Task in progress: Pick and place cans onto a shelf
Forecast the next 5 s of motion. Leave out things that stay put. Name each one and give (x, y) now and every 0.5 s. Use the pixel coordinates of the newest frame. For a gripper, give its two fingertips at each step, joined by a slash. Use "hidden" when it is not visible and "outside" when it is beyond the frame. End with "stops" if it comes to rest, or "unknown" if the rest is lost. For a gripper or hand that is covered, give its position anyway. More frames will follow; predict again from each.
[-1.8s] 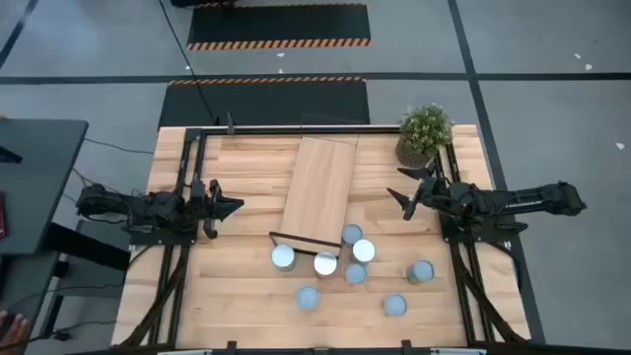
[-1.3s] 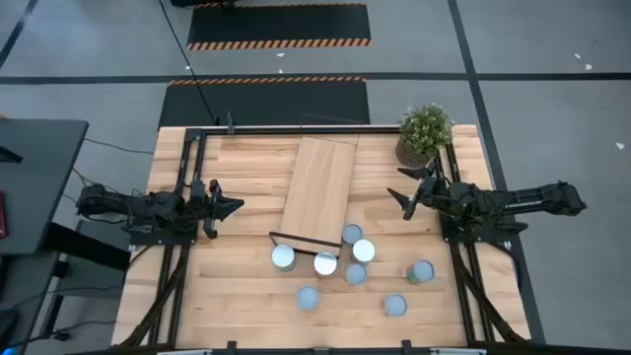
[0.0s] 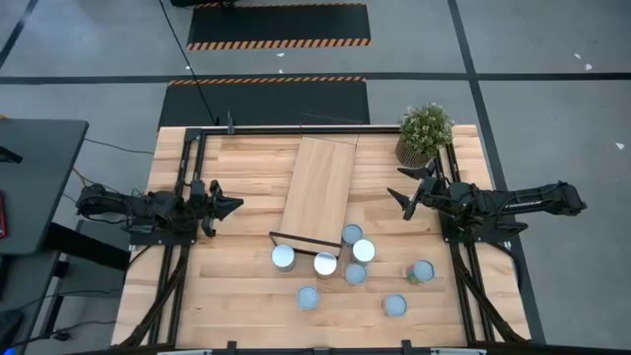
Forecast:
green-labelled can: (308, 297) (308, 297) (308, 297) (308, 297) (308, 297) (308, 297) (308, 297) (308, 297) (312, 296) (319, 297) (323, 299)
robot's left gripper: (243, 201)/(243, 201) (223, 180)/(223, 180) (226, 201)/(226, 201) (222, 252)/(222, 252) (240, 287)/(240, 287) (262, 294)/(266, 301) (275, 283)/(286, 300) (295, 288)/(299, 309) (303, 286)/(308, 307) (313, 285)/(318, 307) (311, 290)/(316, 310)
robot's right gripper: (387, 187)/(398, 168) (399, 168)/(406, 155) (403, 159)/(400, 147) (400, 140)/(393, 130) (400, 138)/(390, 128) (374, 175)/(371, 154) (375, 180)/(372, 159) stops

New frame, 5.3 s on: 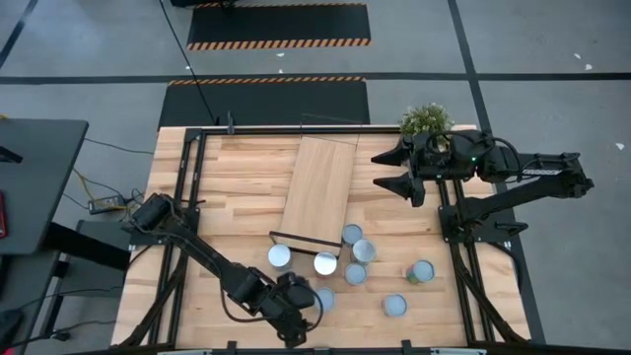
green-labelled can: (323, 299) (323, 299) (323, 299) (324, 299) (327, 281) (330, 254) (331, 215) (328, 161) (335, 148) (340, 148) (341, 152)
robot's left gripper: (308, 304)/(312, 325) (306, 299)/(314, 323) (313, 287)/(321, 314) (325, 286)/(331, 313) (327, 290)/(333, 310) (328, 271)/(335, 291) (334, 191)/(343, 207) (326, 145)/(332, 158) (336, 139)/(342, 152) (343, 139)/(349, 154) (344, 142)/(350, 160)
robot's right gripper: (372, 182)/(370, 161) (372, 183)/(370, 161) (373, 182)/(370, 162) (372, 182)/(370, 163) (372, 181)/(370, 163) (372, 181)/(370, 162) (369, 169)/(372, 151) (361, 165)/(367, 148) (355, 157)/(364, 141) stops

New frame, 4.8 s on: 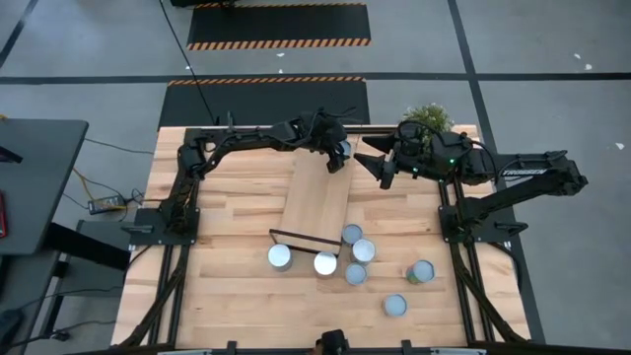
robot's left gripper: (343, 141)/(349, 158) (347, 137)/(353, 156) (348, 148)/(352, 167) (343, 189)/(344, 208) (331, 249)/(334, 269) (307, 277)/(310, 294) (291, 314)/(291, 330) (278, 332)/(277, 349) (277, 337)/(275, 353) (277, 341)/outside (276, 347)/outside
robot's right gripper: (353, 154)/(362, 139) (353, 157)/(361, 141) (371, 158)/(376, 140) (379, 178)/(383, 158) (383, 221)/(382, 199) (401, 244)/(409, 224) (396, 293)/(400, 269) (414, 319)/(410, 293) (406, 319)/(401, 292) (396, 321)/(388, 294) (388, 313)/(386, 292)

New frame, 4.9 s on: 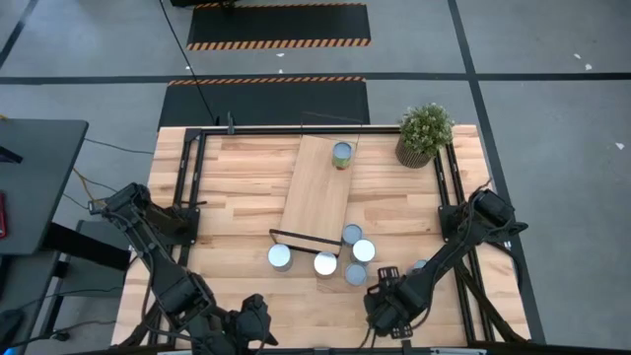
orange-labelled can: hidden hidden (360, 204) (328, 162) (315, 148) (315, 152) (318, 155) stops
robot's left gripper: (276, 346)/outside (287, 316)/(286, 333) (306, 232)/(309, 246) (291, 227)/(295, 239) (291, 231)/(296, 242) (292, 231)/(297, 243) (291, 234)/(295, 247) (288, 243)/(292, 255) stops
robot's right gripper: (390, 316)/(386, 294) (385, 278)/(387, 257) (352, 205)/(354, 186) (312, 161)/(315, 144) (312, 165)/(317, 149) (311, 171)/(316, 151) (317, 174)/(317, 152) (322, 174)/(321, 153) (308, 161)/(308, 140) (321, 175)/(320, 154) (316, 161)/(316, 141)

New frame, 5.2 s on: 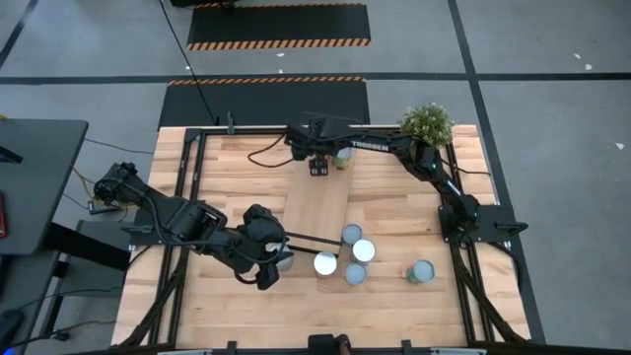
robot's left gripper: (289, 240)/(293, 253) (289, 240)/(293, 253) (289, 243)/(292, 256) (289, 242)/(292, 256) (288, 246)/(291, 259) (289, 249)/(291, 263) (283, 241)/(284, 255) (280, 225)/(279, 242) (285, 206)/(285, 223) (284, 198)/(287, 215) (274, 183)/(279, 197)
robot's right gripper: (316, 158)/(317, 137) (324, 170)/(323, 149) (333, 167)/(332, 145) (336, 158)/(336, 137) (328, 177)/(328, 155) (328, 166)/(334, 145) (330, 168)/(336, 148) (353, 172)/(358, 152) (353, 176)/(358, 158) (349, 168)/(354, 150) (357, 177)/(363, 159)

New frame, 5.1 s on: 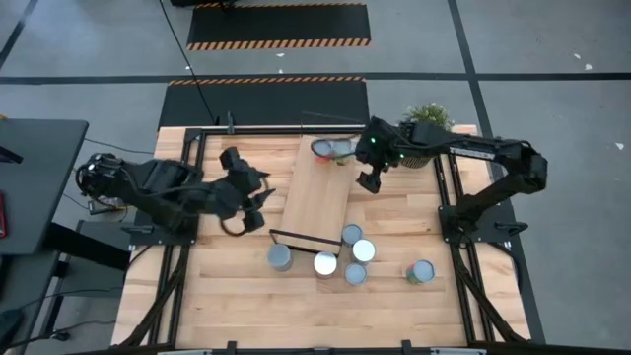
silver-topped can: (363, 252) (363, 252) (363, 252) (363, 252) (363, 252) (363, 252) (363, 252) (366, 249) (370, 245) (374, 242) hidden
robot's left gripper: (270, 176)/(276, 189) (265, 218)/(267, 231) (271, 238)/(272, 252) (268, 247)/(267, 262) (268, 247)/(267, 261) (268, 244)/(267, 258) (264, 242)/(263, 256) (259, 237)/(258, 251) (263, 233)/(262, 248) stops
robot's right gripper: (356, 183)/(363, 165) (353, 218)/(362, 198) (354, 243)/(364, 221) (368, 252)/(380, 231) (383, 275)/(388, 249) (362, 297)/(358, 270) (354, 296)/(346, 268) (358, 292)/(349, 265) (368, 283)/(359, 257) (372, 277)/(365, 250) (358, 251)/(364, 226)

